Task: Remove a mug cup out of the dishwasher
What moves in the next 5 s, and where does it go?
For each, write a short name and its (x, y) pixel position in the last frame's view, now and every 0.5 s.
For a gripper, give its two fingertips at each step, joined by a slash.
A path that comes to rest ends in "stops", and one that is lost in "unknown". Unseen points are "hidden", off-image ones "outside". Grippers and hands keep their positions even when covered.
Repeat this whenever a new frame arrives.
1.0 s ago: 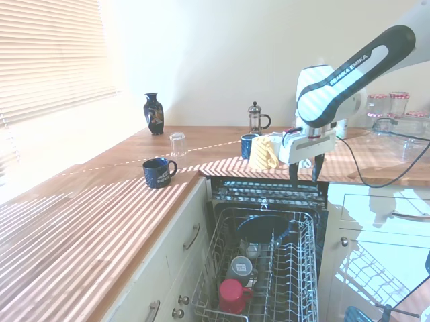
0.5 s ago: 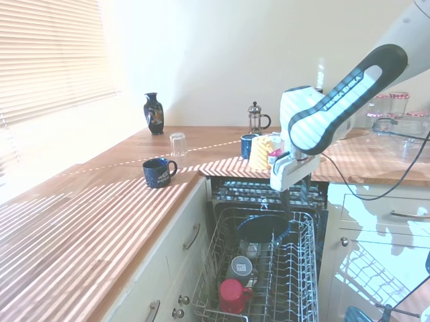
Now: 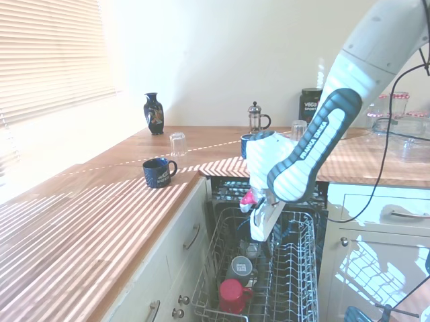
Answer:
gripper: (278, 238)/(270, 255) (254, 273)/(248, 294) (259, 285)/(255, 307) (255, 290)/(253, 312) (253, 292)/(252, 314) (250, 286)/(249, 309) (246, 287)/(246, 310) (247, 290)/(246, 313) (247, 291)/(245, 311) (247, 297)/(247, 308) (247, 301)/(247, 303)

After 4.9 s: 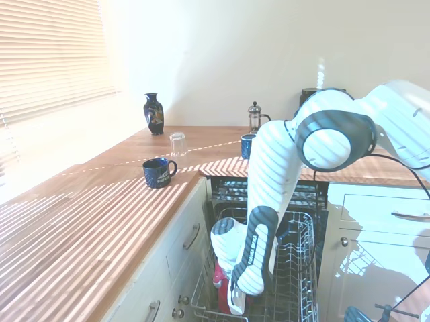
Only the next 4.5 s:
red mug: (232, 296) (229, 290) (230, 262) (238, 203) (233, 168) (233, 161) (236, 159) (238, 158) stops
gripper: (247, 301)/(246, 305) (243, 295)/(243, 296) (249, 265)/(249, 265) (254, 208)/(254, 209) (246, 178)/(246, 178) (243, 160)/(242, 161) (245, 161)/(244, 161) stops

